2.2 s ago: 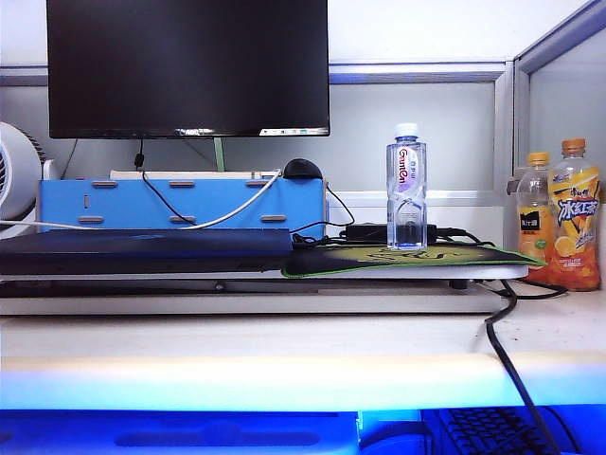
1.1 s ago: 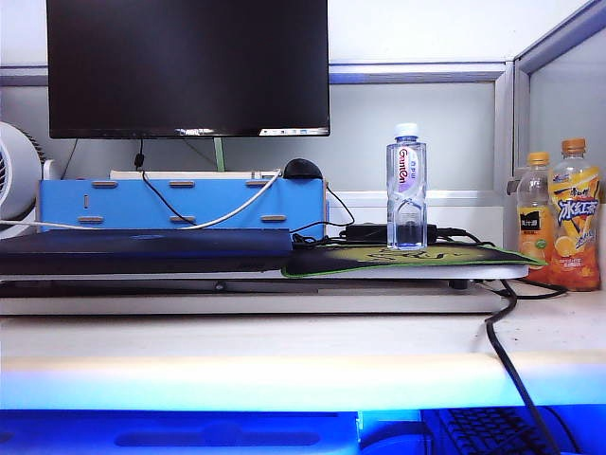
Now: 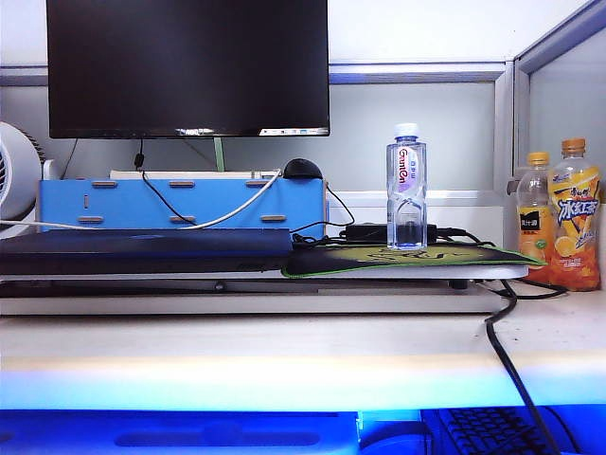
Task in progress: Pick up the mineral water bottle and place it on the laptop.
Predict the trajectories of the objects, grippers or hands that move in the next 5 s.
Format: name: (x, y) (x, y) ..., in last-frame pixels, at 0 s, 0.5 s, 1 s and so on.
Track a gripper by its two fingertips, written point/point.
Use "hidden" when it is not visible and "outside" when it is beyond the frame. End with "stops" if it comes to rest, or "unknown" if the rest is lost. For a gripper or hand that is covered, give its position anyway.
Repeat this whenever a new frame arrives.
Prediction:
clear Ganten mineral water bottle: (407, 188) (407, 188) (407, 188) (407, 188) (406, 188) (404, 188) (404, 188) (404, 188) (398, 186) (343, 143) (261, 93)
robot's right gripper: outside (511, 92)/(527, 101) (457, 118)/(520, 110) (407, 155)/(461, 140) (381, 178)/(430, 163) (377, 181)/(424, 165) (378, 191)/(425, 174) (380, 183)/(429, 168) (393, 177)/(412, 172) (355, 120)/(372, 117) (258, 76)/(274, 83)

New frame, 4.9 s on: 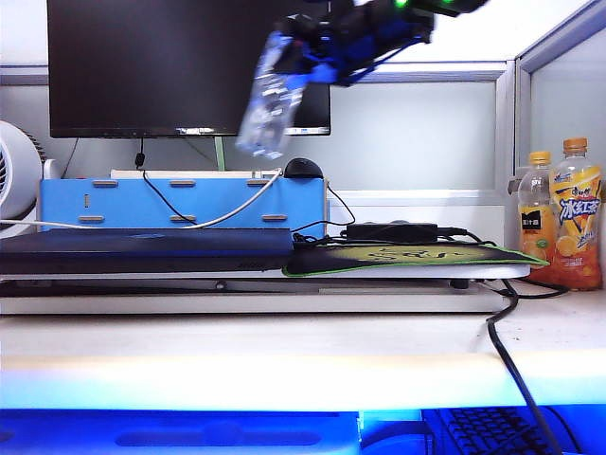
clear Ganten mineral water bottle: (276, 87) (214, 109) (212, 157) (204, 159) (198, 161) stops
robot's right gripper: (275, 70)/(291, 76) (210, 90)/(227, 97) (204, 144)/(222, 148) (187, 143)/(217, 149) (162, 135)/(213, 143) (164, 118)/(214, 125) (185, 24)/(238, 33) outside outside outside outside

